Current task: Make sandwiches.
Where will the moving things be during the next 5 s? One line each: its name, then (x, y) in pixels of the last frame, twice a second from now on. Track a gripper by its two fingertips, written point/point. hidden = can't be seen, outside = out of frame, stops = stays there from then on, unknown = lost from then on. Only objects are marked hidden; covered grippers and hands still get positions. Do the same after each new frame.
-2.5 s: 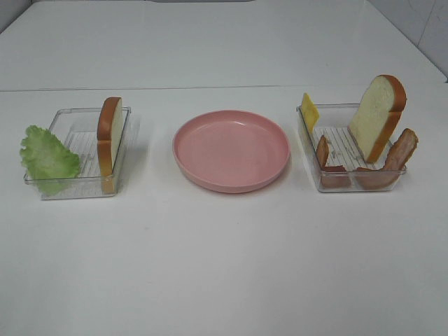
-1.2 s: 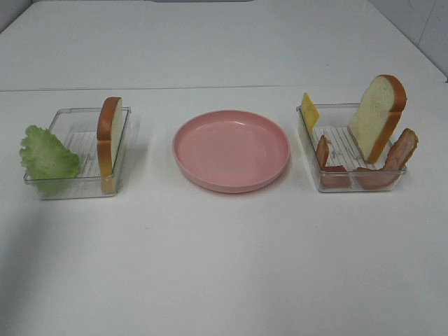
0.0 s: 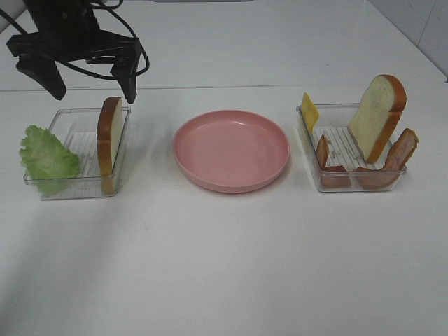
white bread slice: (110, 144) (110, 144) (109, 145) (106, 134) (130, 88) (215, 98) (227, 118) (240, 137) (238, 145) (233, 149) (228, 153)
left gripper: (60, 99)/(131, 103) (80, 115)/(126, 119) (98, 128)/(121, 133) (92, 111)/(112, 119) (108, 67)/(131, 73) (189, 85)/(210, 83) (202, 106)/(222, 104) (215, 127)/(234, 125) (163, 118)/(196, 117) (96, 101)/(145, 101) (28, 83)/(94, 85)

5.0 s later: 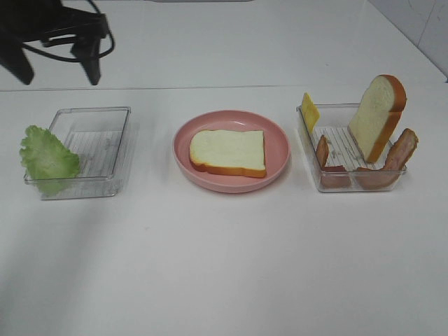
green lettuce leaf: (49, 160) (49, 160) (49, 160) (49, 160) (50, 160) (50, 161) (115, 127) (195, 85) (252, 109) (267, 126) (249, 138)
left gripper: (28, 83)/(94, 85) (5, 107)/(67, 114) (0, 134)/(49, 144) (7, 145)/(47, 152) (16, 149)/(41, 154) (25, 153)/(35, 156) (94, 122)/(101, 125) (178, 83)/(184, 85) (245, 109)/(252, 109) (260, 126)/(265, 126) (234, 136)/(239, 136)

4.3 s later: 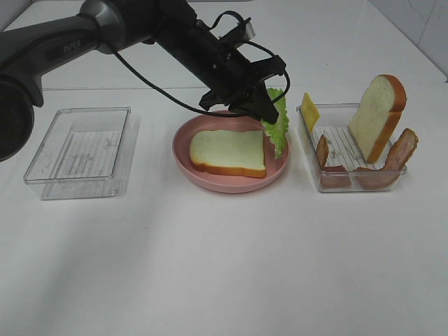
green lettuce leaf: (275, 120) (253, 137) (243, 141) (236, 145) stops
left gripper: (270, 122)/(275, 122) (240, 134)/(245, 134) (221, 139)/(226, 139) (206, 134)/(224, 137) (141, 72)/(199, 79) (0, 20)/(61, 27) outside outside outside outside outside

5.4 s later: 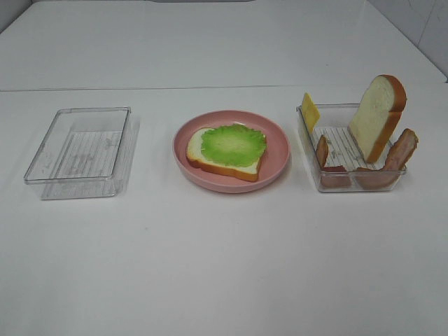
right gripper: outside outside outside outside outside (393, 107)/(447, 118) (386, 121)/(441, 134) (377, 138)/(428, 150) (379, 148)/(420, 157) (384, 150)/(415, 158) (389, 151)/(411, 157)

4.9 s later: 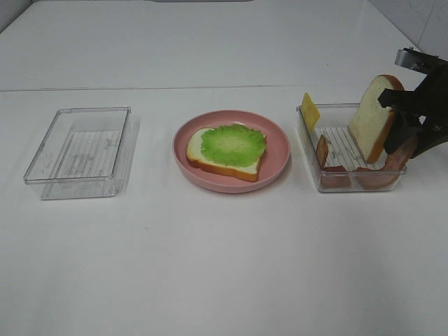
bacon strip: (391, 164) (397, 155) (404, 145) (388, 94) (251, 54) (199, 89) (194, 105) (190, 122) (202, 130) (214, 138) (220, 142)
right gripper: (388, 153)/(411, 158) (398, 144)/(413, 148) (407, 136)/(414, 139) (398, 70)/(402, 74) (262, 31)/(266, 36) (203, 69)/(206, 73) (197, 86)/(200, 90) (192, 103)/(196, 106) (209, 115)/(213, 118) (227, 126)/(230, 129) (250, 129)/(268, 131)

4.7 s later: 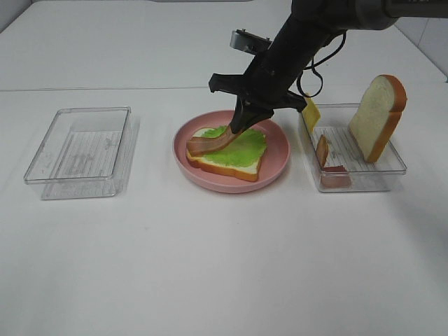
bacon strip: (218, 141) (220, 143) (223, 145) stops
right gripper: (232, 130)/(236, 133) (258, 129)/(283, 130) (284, 128)/(331, 127) (302, 131)/(365, 130) (287, 152)/(345, 151) (292, 161)/(340, 161) (301, 164)/(335, 163) (309, 165)/(330, 164) (314, 165)/(325, 165) (317, 165)/(324, 165) (319, 154)/(325, 154)

